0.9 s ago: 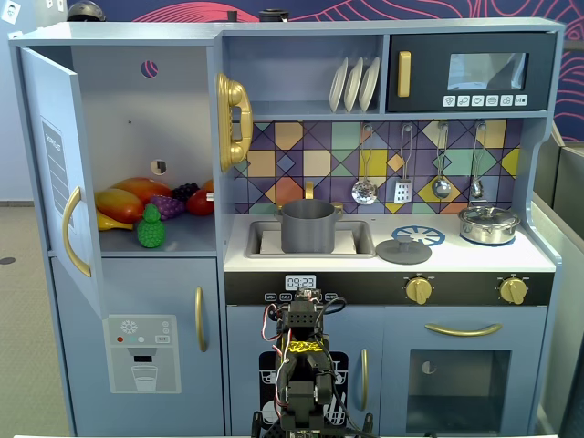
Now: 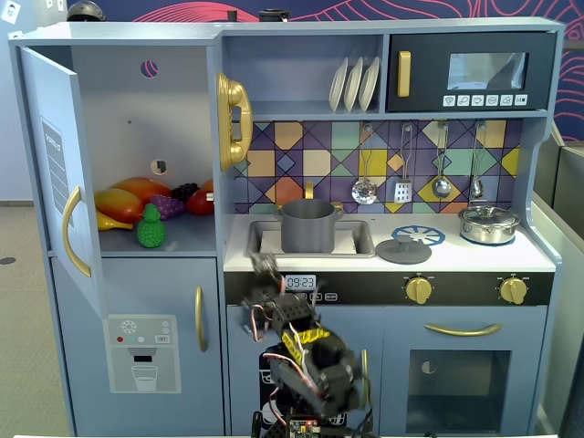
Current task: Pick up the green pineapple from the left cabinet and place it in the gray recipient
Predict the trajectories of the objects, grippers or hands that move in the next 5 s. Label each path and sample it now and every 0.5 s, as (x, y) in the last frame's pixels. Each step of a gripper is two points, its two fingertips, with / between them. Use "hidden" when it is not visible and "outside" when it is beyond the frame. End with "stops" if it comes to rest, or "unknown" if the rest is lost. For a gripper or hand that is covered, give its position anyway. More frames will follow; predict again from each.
green toy pineapple: (151, 227) (151, 227) (151, 227) (151, 227) (151, 226) (158, 211) (197, 189) (267, 172) hidden hidden hidden
black robot gripper: (243, 302)/(250, 300) (187, 263)/(193, 260) (153, 245)/(160, 242) (141, 243)/(160, 233) (128, 238)/(158, 226) (138, 218)/(167, 210) (181, 194)/(209, 188) (252, 174)/(280, 172) (287, 176)/(313, 176) (284, 178)/(317, 179) (292, 236)/(312, 236)

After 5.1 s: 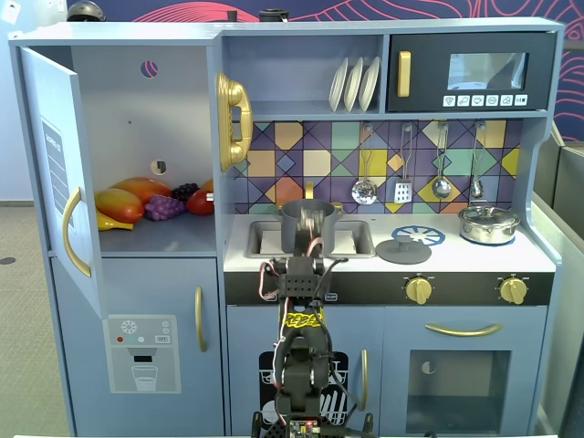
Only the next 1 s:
black robot gripper: (295, 250)/(310, 250) (296, 275)/(308, 275) (297, 301)/(305, 301)

